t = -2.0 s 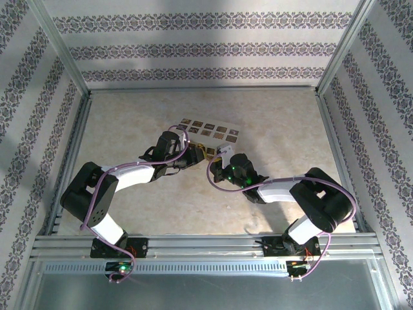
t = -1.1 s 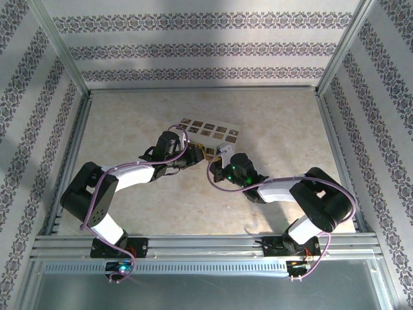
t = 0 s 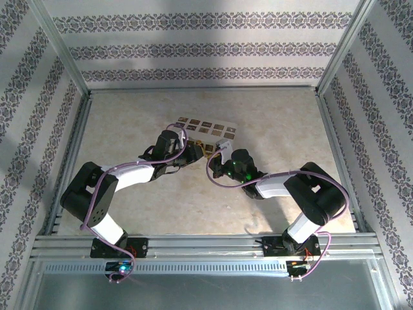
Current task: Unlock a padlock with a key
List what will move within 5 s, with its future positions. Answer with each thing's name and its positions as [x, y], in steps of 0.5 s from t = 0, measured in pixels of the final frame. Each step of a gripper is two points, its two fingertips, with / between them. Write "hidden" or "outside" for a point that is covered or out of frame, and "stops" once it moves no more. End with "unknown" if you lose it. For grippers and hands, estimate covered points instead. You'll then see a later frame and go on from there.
robot's left gripper: [203, 153]/[206, 151] [201, 151]/[204, 149] [202, 150]/[205, 148] [202, 149]/[205, 147] [201, 153]/[203, 152] [198, 160]/[202, 157] [187, 154]/[194, 149] [165, 161]/[172, 155] [168, 169]/[173, 162] [171, 167]/[175, 161] [180, 168]/[183, 162]
robot's right gripper: [207, 156]/[207, 156] [205, 153]/[205, 153] [203, 151]/[203, 151] [203, 150]/[203, 150] [201, 155]/[201, 155] [198, 160]/[198, 160] [197, 161]/[197, 161] [196, 165]/[196, 165] stops

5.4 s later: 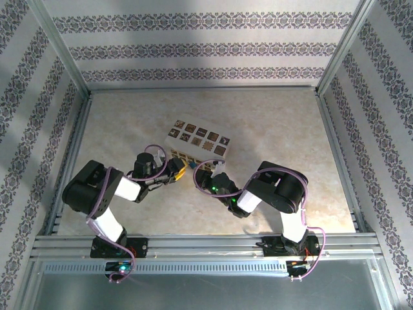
robot's left gripper: [186, 168]/[188, 162] [192, 167]/[194, 163] [194, 163]/[195, 158] [196, 161]/[197, 158] [196, 159]/[197, 158] [193, 160]/[193, 159] [191, 160]/[191, 159] [192, 162]/[192, 161] stops
robot's right gripper: [196, 169]/[196, 169] [196, 168]/[196, 168] [197, 168]/[197, 168] [196, 168]/[197, 168] [201, 169]/[206, 170] [211, 163]/[221, 163] [215, 164]/[234, 155] [213, 173]/[232, 154] [213, 181]/[220, 160] [201, 183]/[206, 163] [195, 177]/[199, 165]

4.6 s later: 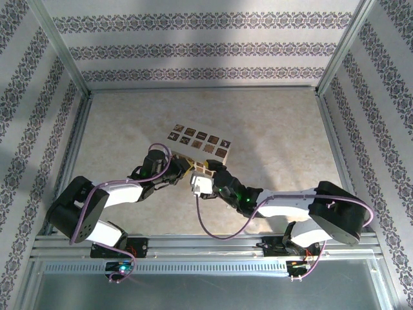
robot's right gripper: [198, 182]/[204, 163] [195, 177]/[199, 166] [194, 175]/[196, 166] [194, 172]/[196, 167] [193, 169]/[194, 166] [194, 166]/[194, 166] [194, 166]/[194, 166] [193, 165]/[193, 165] [192, 163]/[192, 163] [192, 163]/[192, 163] [196, 158]/[208, 150]

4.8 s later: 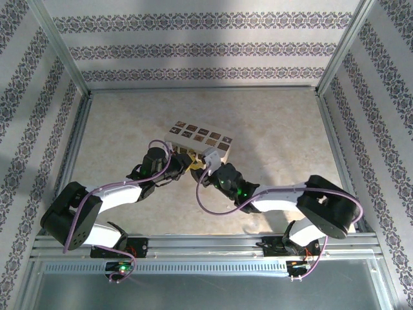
cream box with picture squares: [198, 145] [199, 150] [201, 152] [202, 152] [201, 152] [201, 152] [201, 152] [200, 152] stops
robot's left gripper: [194, 158]/[195, 158] [194, 166]/[195, 166] [199, 176]/[199, 175] [198, 176]/[201, 173] [188, 171]/[194, 167] [159, 164]/[170, 155] [167, 159]/[178, 150] [172, 159]/[181, 152] [170, 165]/[180, 158] [164, 162]/[175, 154] [164, 162]/[174, 153]
robot's right gripper: [192, 163]/[202, 157] [211, 150]/[226, 142] [216, 153]/[233, 146] [218, 154]/[236, 147] [220, 156]/[239, 149] [228, 153]/[247, 151] [224, 159]/[241, 163] [213, 150]/[229, 154] [213, 144]/[229, 147] [220, 162]/[233, 163] [204, 178]/[213, 177]

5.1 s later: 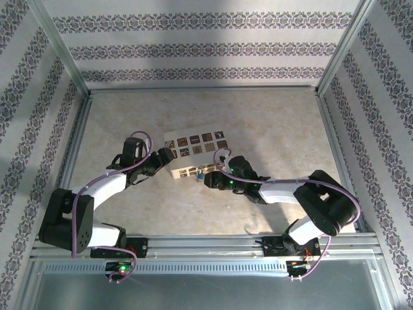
robot's left gripper: [164, 162]/[174, 154] [166, 161]/[175, 153] [166, 160]/[175, 153] [166, 160]/[175, 152] [167, 160]/[175, 152] [167, 160]/[175, 152] [167, 160]/[176, 153] [167, 165]/[175, 158] [167, 165]/[175, 158] [169, 164]/[177, 157] [165, 153]/[173, 147]
robot's right gripper: [204, 177]/[212, 177] [200, 175]/[206, 175] [199, 169]/[203, 170] [201, 172]/[206, 173] [199, 175]/[205, 176] [199, 173]/[203, 174] [200, 173]/[201, 174] [203, 173]/[203, 173] [205, 171]/[205, 171] stops

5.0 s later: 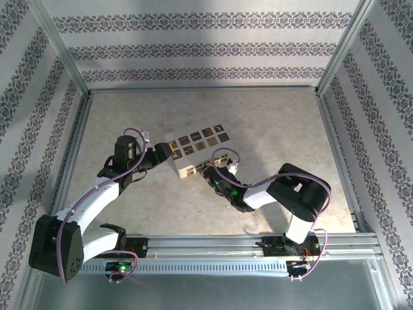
small blue padlock: [205, 172] [206, 172] [207, 171] [208, 170] hidden hidden [245, 159] [236, 176] [226, 192] [220, 198] [218, 200]
small silver key: [201, 174] [202, 174] [203, 174] hidden hidden hidden [241, 166] [235, 184] [225, 200] [220, 206] [218, 207]
robot's left gripper: [164, 153]/[173, 147] [191, 153]/[201, 149] [191, 155]/[200, 151] [188, 156]/[198, 152] [187, 155]/[196, 151] [184, 153]/[193, 149] [171, 146]/[181, 141] [156, 156]/[167, 150] [144, 172]/[157, 165] [141, 176]/[155, 169] [140, 177]/[154, 169]
robot's right gripper: [206, 169]/[206, 169] [207, 169]/[207, 169] [209, 168]/[209, 168] [214, 163]/[214, 163] [217, 159]/[217, 159] [236, 154]/[236, 154] [247, 162]/[247, 162] [238, 176]/[238, 176] [227, 194]/[227, 194] [222, 201]/[222, 201] [219, 200]/[223, 201]

